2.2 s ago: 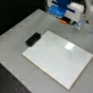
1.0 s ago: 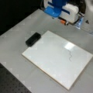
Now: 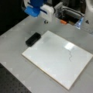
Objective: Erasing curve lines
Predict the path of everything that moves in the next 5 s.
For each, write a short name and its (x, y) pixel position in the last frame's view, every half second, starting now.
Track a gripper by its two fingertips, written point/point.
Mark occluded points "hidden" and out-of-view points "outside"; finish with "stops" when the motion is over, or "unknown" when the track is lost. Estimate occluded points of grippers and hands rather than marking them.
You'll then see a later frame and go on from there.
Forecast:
gripper: (36, 17)/(45, 23) (31, 18)/(40, 23) (28, 20)/(37, 25) (26, 26)/(35, 30) (23, 30)/(32, 34) (22, 32)/(31, 36) (23, 33)/(32, 38) (25, 34)/(34, 38) (28, 35)/(36, 39) (30, 36)/(38, 40) (30, 37)/(38, 41)

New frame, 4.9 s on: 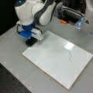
black whiteboard eraser: (33, 40) (33, 40) (33, 40) (33, 39) (33, 38) (37, 36) (49, 34) (58, 32) (60, 32) (63, 33) (64, 35)
gripper: (30, 37)/(38, 41) (30, 38)/(38, 42) (31, 38)/(37, 41) (31, 39)/(36, 41) (32, 36)/(36, 39) (35, 34)/(39, 37) (49, 31)/(54, 35) (57, 29)/(62, 33) (60, 29)/(64, 34) (62, 30)/(65, 35) (62, 32)/(65, 37)

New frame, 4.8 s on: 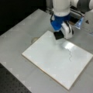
black whiteboard eraser: (64, 34) (66, 37) (68, 41) (68, 42) (68, 43) (67, 44) (67, 46) (67, 47) (67, 48) (67, 49) (68, 52)
gripper: (62, 31)/(65, 36) (64, 34)/(66, 39) (67, 39)/(69, 43) (68, 40)/(70, 44) (67, 41)/(69, 45) (66, 42)/(68, 47) (66, 44)/(68, 48) (65, 45)/(67, 49) (66, 45)/(67, 49) (66, 47)/(68, 52) (67, 49)/(70, 54)

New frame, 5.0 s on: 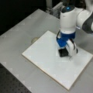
black whiteboard eraser: (68, 52) (69, 54) (69, 56) (70, 58) (70, 60) (70, 62) (71, 64) (71, 65) (71, 64) (69, 57) (67, 50)
gripper: (67, 49)/(70, 54) (68, 52)/(71, 56) (69, 53)/(71, 58) (68, 55)/(71, 60) (69, 58)/(72, 62) (69, 60)/(72, 65) (69, 61)/(72, 66) (70, 62)/(72, 67) (70, 62)/(72, 67) (69, 51)/(71, 56) (67, 48)/(69, 52)

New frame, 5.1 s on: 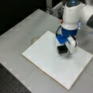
black whiteboard eraser: (67, 48) (61, 42) (55, 40) (47, 36) (41, 35) (36, 36) (32, 38) (30, 40) (30, 38) (32, 39) (32, 40)
gripper: (66, 47)/(68, 51) (60, 40)/(64, 45) (54, 37)/(58, 42) (46, 34)/(51, 38) (39, 33)/(45, 36) (34, 34)/(40, 37) (30, 36)/(36, 39) (28, 37)/(33, 40) (29, 36)/(33, 39) (30, 37)/(35, 40) (31, 38)/(35, 40)

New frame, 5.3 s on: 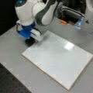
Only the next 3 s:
black whiteboard eraser: (33, 40) (33, 40) (34, 40) stops
gripper: (31, 37)/(36, 40) (32, 38)/(37, 40) (31, 37)/(38, 41) (30, 32)/(38, 37) (32, 30)/(40, 34) (34, 31)/(42, 35) (40, 31)/(47, 36)

